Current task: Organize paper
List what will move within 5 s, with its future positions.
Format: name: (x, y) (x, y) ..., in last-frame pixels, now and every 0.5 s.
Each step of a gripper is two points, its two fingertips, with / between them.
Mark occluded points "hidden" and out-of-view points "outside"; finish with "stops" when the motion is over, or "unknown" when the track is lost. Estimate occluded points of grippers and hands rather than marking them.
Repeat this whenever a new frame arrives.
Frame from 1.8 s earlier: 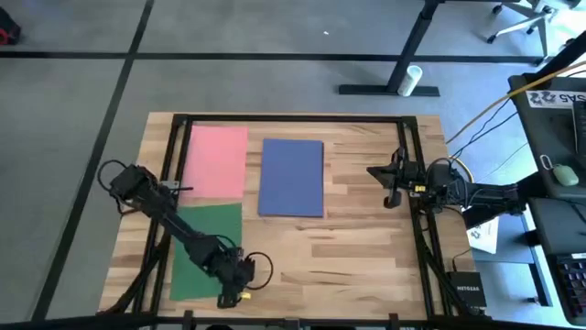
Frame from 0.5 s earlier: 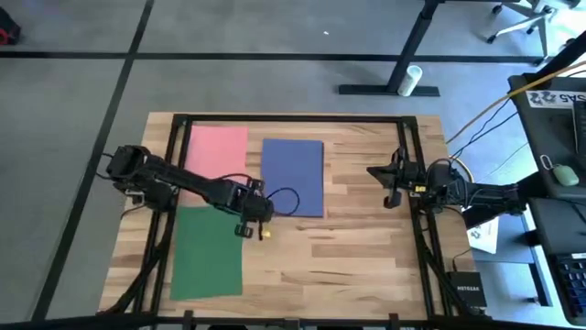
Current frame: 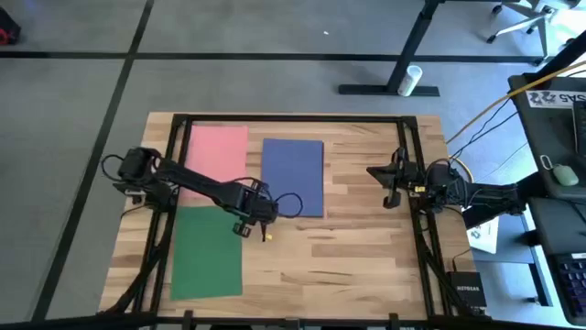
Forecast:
blue paper sheet: (291, 178) (292, 176) (293, 174) (295, 173) (296, 172) (298, 170) (302, 166) (309, 162) stops
left gripper: (268, 217)/(270, 212) (270, 213)/(272, 208) (271, 211)/(273, 207) (272, 210)/(274, 206) (274, 209)/(276, 204) (276, 206)/(278, 202) (283, 203)/(284, 198) (294, 199)/(295, 194) (297, 198)/(298, 193) (298, 198)/(299, 193) (292, 200)/(293, 195)
right gripper: (367, 171)/(367, 168) (366, 171)/(366, 168) (366, 171)/(366, 168) (366, 171)/(366, 168) (365, 171)/(365, 168) (365, 171)/(365, 168) (366, 171)/(366, 167) (366, 171)/(366, 167) (360, 172)/(360, 169) (348, 182)/(349, 178) (344, 185)/(345, 180)

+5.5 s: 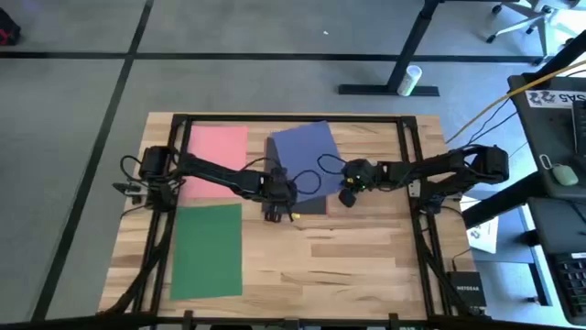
blue paper sheet: (311, 160) (309, 188) (309, 189) (309, 188) (309, 187) (314, 186) (319, 184) (320, 182) (340, 178) stops
right gripper: (342, 185)/(343, 180) (346, 201)/(347, 195) (341, 186)/(342, 181) (330, 175)/(331, 170) (326, 172)/(328, 167) (331, 170)/(333, 165) (335, 168)/(338, 163) (337, 167)/(340, 162) (351, 168)/(353, 163) (346, 164)/(348, 159) (338, 173)/(340, 169)

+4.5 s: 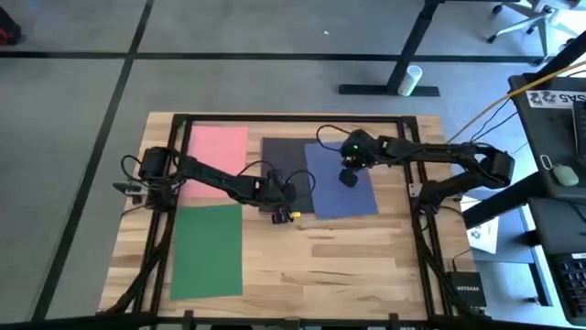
blue paper sheet: (341, 178) (341, 178) (354, 176) (361, 172) (365, 168) (369, 164) stops
right gripper: (346, 164)/(348, 159) (338, 173)/(340, 169) (347, 173)/(349, 168) (353, 169)/(354, 165) (356, 166)/(358, 161) (360, 162)/(362, 158) (355, 160)/(357, 155) (353, 159)/(354, 154) (349, 160)/(351, 156) (342, 166)/(344, 161) (341, 168)/(343, 164)

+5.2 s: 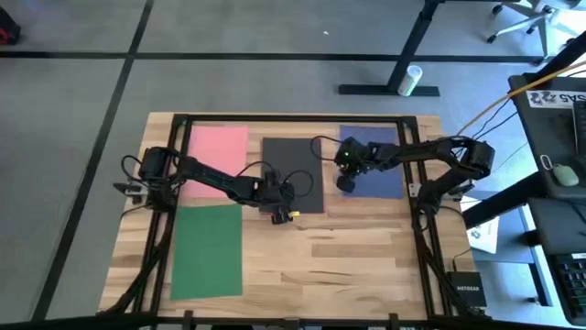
right gripper: (342, 168)/(344, 163) (341, 166)/(342, 161) (334, 195)/(334, 190) (326, 206)/(327, 196) (322, 213)/(323, 198) (323, 211)/(323, 196) (323, 209)/(323, 194) stops

